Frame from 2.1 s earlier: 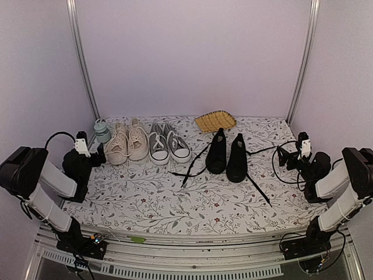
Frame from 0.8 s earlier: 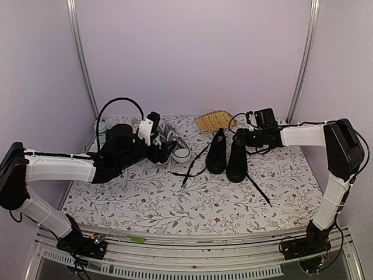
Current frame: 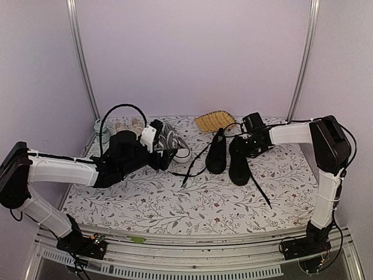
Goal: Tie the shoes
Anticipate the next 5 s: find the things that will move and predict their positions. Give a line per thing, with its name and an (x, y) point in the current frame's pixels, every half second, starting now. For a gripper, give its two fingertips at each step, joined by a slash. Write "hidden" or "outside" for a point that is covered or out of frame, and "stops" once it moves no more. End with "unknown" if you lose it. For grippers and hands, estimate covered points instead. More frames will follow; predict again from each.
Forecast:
black lace-up shoe: (239, 163) (230, 193) (220, 202) stops
robot's left gripper: (160, 140)/(177, 151) (152, 140)/(170, 151) (145, 140)/(164, 151) (150, 141)/(166, 155) (152, 144)/(166, 161) (150, 142)/(165, 160) (152, 142)/(165, 160) (194, 170)/(198, 191) (209, 176)/(209, 179) (198, 167)/(198, 167) (190, 167)/(190, 167)
robot's right gripper: (236, 150)/(238, 150) (226, 174)/(227, 174) (203, 182)/(217, 183) (232, 177)/(252, 174) (245, 212)/(263, 206) (257, 210)/(257, 209) (239, 198)/(239, 198) (211, 181)/(211, 181) (209, 178)/(209, 178) (232, 169)/(245, 169) (237, 182)/(248, 181)

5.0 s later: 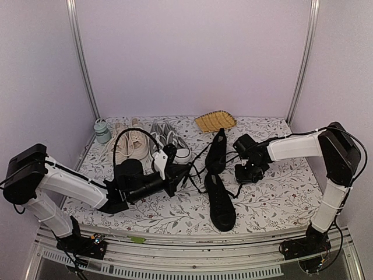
robot's left gripper: (190, 167)/(190, 167) (190, 165)/(190, 165) (197, 170)/(197, 170) (204, 170)/(204, 170) (206, 169)/(206, 169) (206, 172)/(206, 172) (191, 172)/(195, 188) (194, 186)/(194, 194) (189, 184)/(189, 184) (197, 177)/(198, 185) (198, 187)/(198, 194)
robot's right gripper: (238, 181)/(245, 181) (239, 175)/(239, 175) (208, 172)/(208, 172) (204, 174)/(208, 169) (214, 168)/(219, 158) (209, 169)/(209, 169) (220, 169)/(220, 169) stops

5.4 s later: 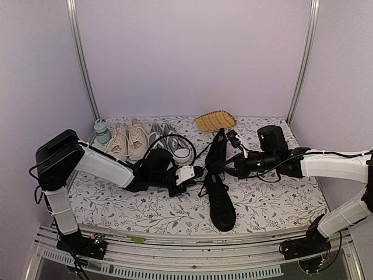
robot's left gripper: (195, 184)/(195, 184) (203, 181)/(203, 181) (202, 198)/(202, 201) (206, 191)/(209, 208) (204, 196)/(205, 201) (208, 188)/(208, 188) (209, 185)/(209, 185) (210, 186)/(210, 186) (212, 185)/(212, 185) stops
robot's right gripper: (221, 167)/(221, 167) (218, 163)/(218, 163) (216, 171)/(216, 171) (216, 175)/(216, 175) (215, 174)/(215, 174) (214, 171)/(214, 171) (215, 178)/(215, 178) (215, 188)/(216, 188) (216, 189)/(222, 187) (221, 182)/(229, 180) (222, 194)/(223, 194)

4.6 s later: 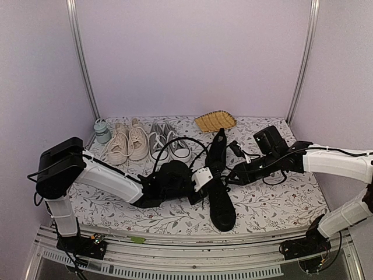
robot's left gripper: (213, 183)/(213, 183) (212, 184)/(212, 184) (211, 183)/(211, 183) (211, 183)/(211, 183) (212, 182)/(214, 187) (198, 182)/(203, 199) (200, 200)/(200, 200) (187, 189)/(187, 189) (175, 180)/(175, 180) (179, 180)/(179, 180) (185, 182)/(185, 182)
robot's right gripper: (225, 181)/(230, 180) (221, 194)/(222, 194) (218, 194)/(221, 194) (223, 193)/(223, 193) (230, 209)/(230, 209) (233, 210)/(233, 210) (239, 199)/(239, 199) (250, 188)/(250, 188) (274, 180)/(274, 180) (234, 174)/(241, 172) (237, 190)/(236, 178)

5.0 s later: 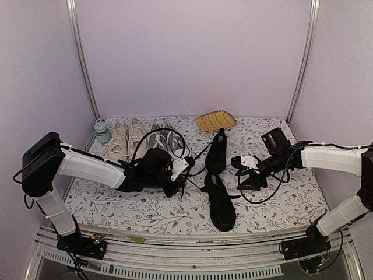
robot's left gripper: (185, 182)/(185, 182) (186, 181)/(186, 181) (184, 181)/(184, 181) (171, 192)/(171, 192) (164, 189)/(164, 189) (183, 200)/(183, 200) (200, 199)/(200, 199) (188, 188)/(188, 188) (160, 183)/(160, 183) (160, 181)/(160, 181) (189, 179)/(189, 179)
robot's right gripper: (237, 188)/(237, 176) (233, 202)/(231, 194) (242, 190)/(242, 189) (269, 188)/(269, 187) (274, 192)/(274, 192) (241, 182)/(241, 182) (232, 210)/(232, 210) (240, 201)/(240, 201) (267, 205)/(267, 205) (269, 203)/(269, 202) (231, 188)/(235, 167)

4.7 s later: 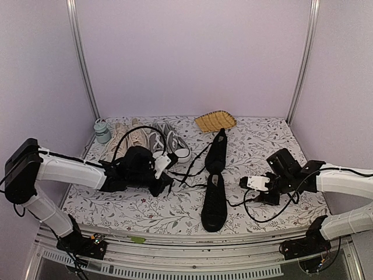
robot's left gripper: (172, 182)/(172, 182) (194, 170)/(194, 170) (197, 165)/(197, 165) (197, 177)/(197, 177) (199, 187)/(201, 197) (204, 176)/(205, 183) (210, 178)/(211, 182) (214, 178)/(214, 182) (214, 179)/(214, 179) stops
robot's right gripper: (254, 201)/(256, 189) (219, 189)/(223, 172) (208, 186)/(210, 180) (211, 179)/(211, 179) (215, 181)/(215, 181) (216, 181)/(216, 181) (216, 181)/(216, 181) (216, 181)/(216, 181) (219, 185)/(225, 171) (242, 172)/(255, 169) (255, 195)/(266, 196)

